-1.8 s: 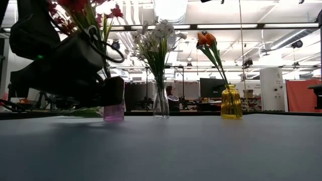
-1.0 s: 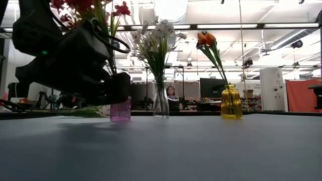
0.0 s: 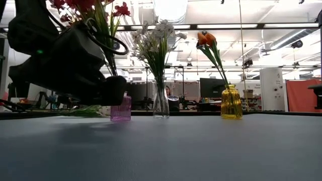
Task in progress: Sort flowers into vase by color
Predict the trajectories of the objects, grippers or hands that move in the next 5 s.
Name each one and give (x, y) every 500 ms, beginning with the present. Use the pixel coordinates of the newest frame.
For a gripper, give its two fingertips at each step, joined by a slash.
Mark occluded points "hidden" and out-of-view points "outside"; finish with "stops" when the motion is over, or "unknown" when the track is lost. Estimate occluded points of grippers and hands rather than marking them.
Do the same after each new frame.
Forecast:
robot's left gripper: (110, 102)/(120, 102) (102, 101)/(111, 102) (24, 103)/(24, 102) (10, 36)/(5, 31) (20, 7)/outside (56, 24)/(57, 22) (40, 60)/(42, 62) (42, 85)/(43, 86) (47, 98)/(48, 99) (52, 101)/(54, 104) (47, 108)/(49, 112)

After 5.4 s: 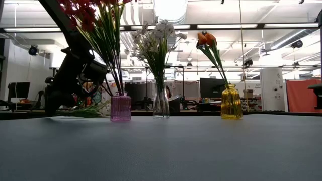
white flower bunch: (85, 110) (85, 110) (86, 108) (91, 91) (100, 50) hidden hidden hidden hidden hidden hidden
robot's left gripper: (47, 112)/(48, 116) (47, 115)/(48, 116) (47, 115)/(47, 115) (55, 100)/(55, 100) (73, 53)/(73, 53) outside outside outside outside outside outside

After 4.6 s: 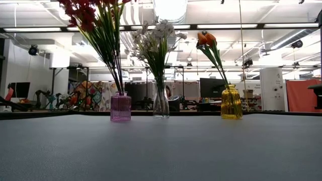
white flower bunch: hidden hidden hidden hidden hidden (195, 1) (193, 4) (185, 13) (175, 20) (174, 24) (173, 26)
robot's right gripper: outside outside outside outside outside outside outside (181, 17)/(181, 17) (171, 27)/(171, 28) (170, 29)/(170, 29) (168, 35)/(169, 35)

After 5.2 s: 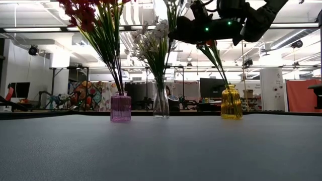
white flower bunch: (173, 27) (173, 27) (170, 33) (170, 33) (170, 34) (170, 36) (169, 37) (164, 37) (162, 39) (164, 40) (165, 42)
robot's right gripper: (168, 35)/(169, 35) (169, 35)/(170, 35) (166, 41)/(167, 42) (166, 43)/(167, 43) (167, 44)/(167, 44) (166, 45)/(167, 45) (166, 48)/(167, 48) (162, 46)/(162, 46) (161, 49)/(162, 49) (163, 54)/(163, 54) (163, 54)/(163, 54)

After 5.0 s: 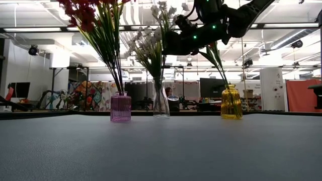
white flower bunch: (165, 42) (163, 40) (163, 42) (164, 47) (165, 49) (165, 50) (166, 50) (165, 48) (164, 46) (163, 46) (164, 53)
robot's right gripper: (163, 54)/(163, 54) (161, 50)/(162, 50) (162, 53)/(162, 53) (164, 59)/(165, 59) (164, 59)/(165, 59) (165, 61)/(166, 61) (165, 62)/(166, 62) (165, 55)/(170, 55) (165, 51)/(166, 51) (165, 51)/(166, 51) (164, 59)/(164, 59)

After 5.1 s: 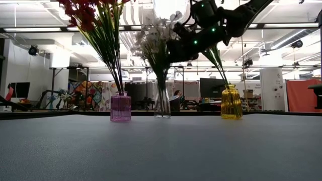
robot's left gripper: outside outside outside outside outside outside outside (76, 20)/(78, 18) (103, 27)/(105, 29) (110, 37)/(111, 38) (96, 49)/(97, 49)
robot's right gripper: (164, 62)/(164, 62) (163, 63)/(164, 63) (163, 59)/(167, 58) (169, 38)/(173, 39) outside outside outside outside outside outside outside

